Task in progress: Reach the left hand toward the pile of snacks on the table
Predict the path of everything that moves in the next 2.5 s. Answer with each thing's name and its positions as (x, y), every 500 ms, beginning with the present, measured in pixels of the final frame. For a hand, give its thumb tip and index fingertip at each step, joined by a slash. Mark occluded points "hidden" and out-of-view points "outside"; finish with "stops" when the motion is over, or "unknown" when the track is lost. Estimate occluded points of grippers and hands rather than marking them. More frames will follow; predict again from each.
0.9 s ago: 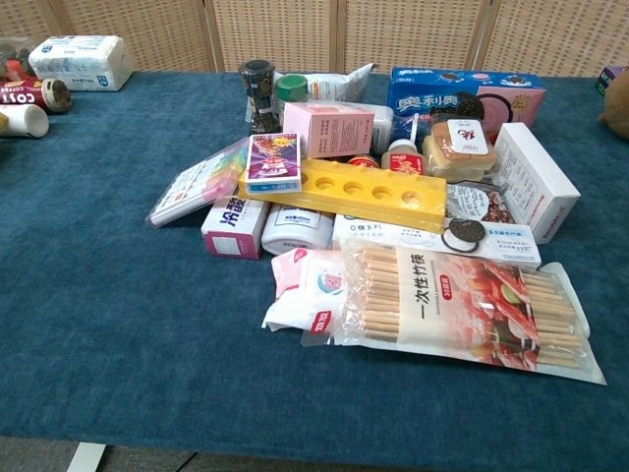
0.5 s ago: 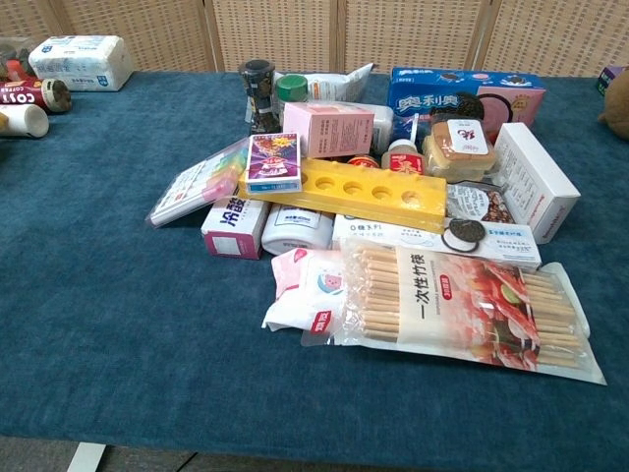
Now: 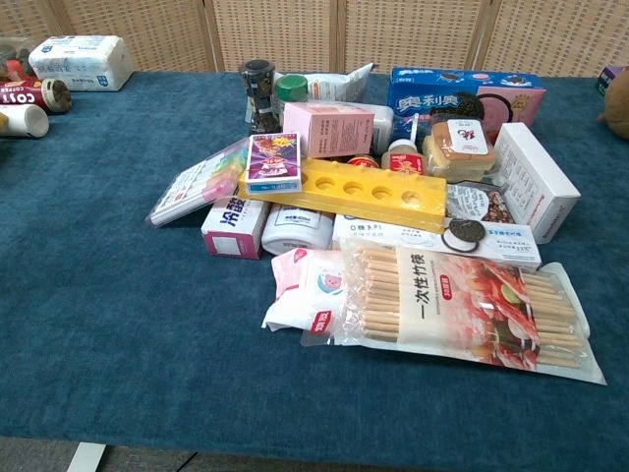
clear pack of colored markers: (200, 181) (200, 181) (200, 181) (200, 181) (199, 182) (143, 85)
five-fingered robot hand: outside (47, 200)/(86, 104) (153, 197)/(181, 119) (198, 216)/(223, 144) (210, 218)/(223, 147) (166, 125)/(178, 59)

